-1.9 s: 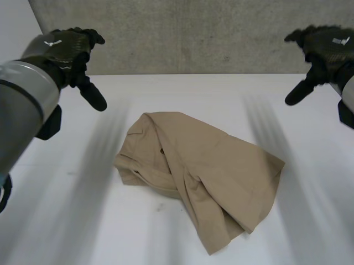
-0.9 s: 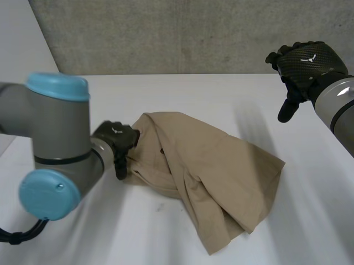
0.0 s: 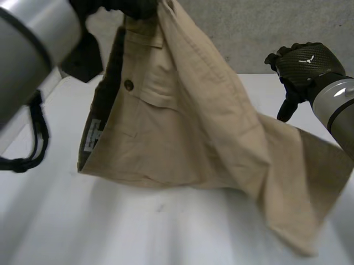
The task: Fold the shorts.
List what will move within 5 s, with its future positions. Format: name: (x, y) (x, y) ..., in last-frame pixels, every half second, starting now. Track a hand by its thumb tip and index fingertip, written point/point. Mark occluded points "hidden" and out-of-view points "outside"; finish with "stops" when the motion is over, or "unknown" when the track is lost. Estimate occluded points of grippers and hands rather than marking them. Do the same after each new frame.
khaki shorts: (202, 130) (199, 176) (199, 176) (199, 176) (201, 162) (168, 148) (165, 156) (162, 164) (160, 170) (154, 136) (183, 165)
left robot hand: (148, 14)/(155, 3) (151, 123)/(149, 79) (120, 163)/(121, 110) (120, 191)/(121, 151) (131, 135)/(133, 118) (150, 81)/(153, 57) (135, 142)/(137, 107) (119, 203)/(121, 156) (109, 244)/(109, 204) (87, 134)/(85, 118) (110, 131)/(114, 116)
right robot hand: (281, 119)/(267, 62) (281, 118)/(267, 60) (243, 152)/(213, 112) (218, 155)/(193, 136) (213, 153)/(193, 138) (193, 172)/(177, 149) (199, 179)/(185, 153) (205, 186)/(193, 156) (212, 181)/(203, 157) (247, 103)/(239, 84) (256, 121)/(241, 99)

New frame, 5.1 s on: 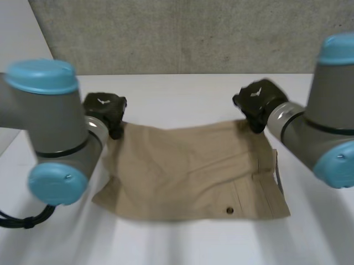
khaki shorts: (191, 174) (191, 183) (191, 182) (191, 160) (192, 108) (184, 69) (176, 119) (178, 142) (179, 152) stops
left robot hand: (118, 136)/(123, 121) (123, 167)/(132, 132) (115, 189)/(127, 151) (112, 158)/(120, 135) (112, 72)/(118, 55) (117, 51)/(121, 36) (124, 133)/(130, 114) (111, 168)/(121, 142) (106, 188)/(117, 158) (106, 198)/(119, 166) (107, 209)/(120, 173)
right robot hand: (256, 130)/(239, 108) (252, 168)/(236, 140) (254, 182)/(237, 156) (252, 152)/(240, 135) (259, 88)/(248, 67) (255, 64)/(243, 41) (244, 127)/(230, 105) (253, 154)/(240, 129) (258, 170)/(247, 147) (261, 177)/(251, 161) (263, 184)/(256, 176)

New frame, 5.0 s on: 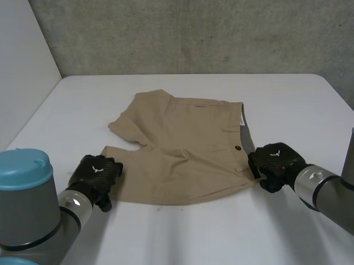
khaki shorts: (180, 151) (180, 151) (180, 151) (180, 151) (180, 151) (181, 152) (183, 157) (188, 173) (195, 155) (193, 148) (192, 148)
left robot hand: (107, 209)/(120, 173) (106, 202)/(118, 169) (104, 196)/(117, 165) (106, 197)/(117, 169) (104, 209)/(119, 181) (104, 205)/(118, 180) (103, 212)/(119, 187) (108, 213)/(126, 187) (125, 135)/(135, 115) (146, 112)/(156, 79) (124, 145)/(135, 111)
right robot hand: (263, 184)/(256, 176) (260, 190)/(250, 172) (257, 195)/(244, 168) (256, 184)/(250, 173) (256, 184)/(250, 174) (257, 187)/(249, 176) (263, 193)/(254, 181) (277, 199)/(263, 185) (275, 151)/(263, 133) (264, 121)/(254, 87) (267, 169)/(255, 133)

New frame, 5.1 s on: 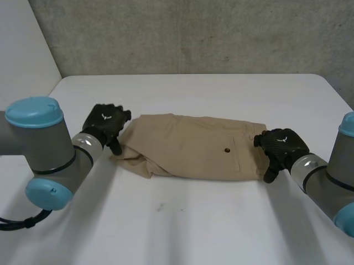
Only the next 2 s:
khaki shorts: (192, 148) (192, 148) (192, 148) (191, 148) (211, 153)
left robot hand: (118, 153)/(129, 118) (116, 153)/(125, 130) (114, 151)/(124, 122) (113, 156)/(123, 118) (110, 149)/(121, 105)
right robot hand: (268, 180)/(256, 145) (266, 177)/(259, 152) (265, 180)/(259, 156) (265, 184)/(259, 161) (290, 152)/(280, 135)

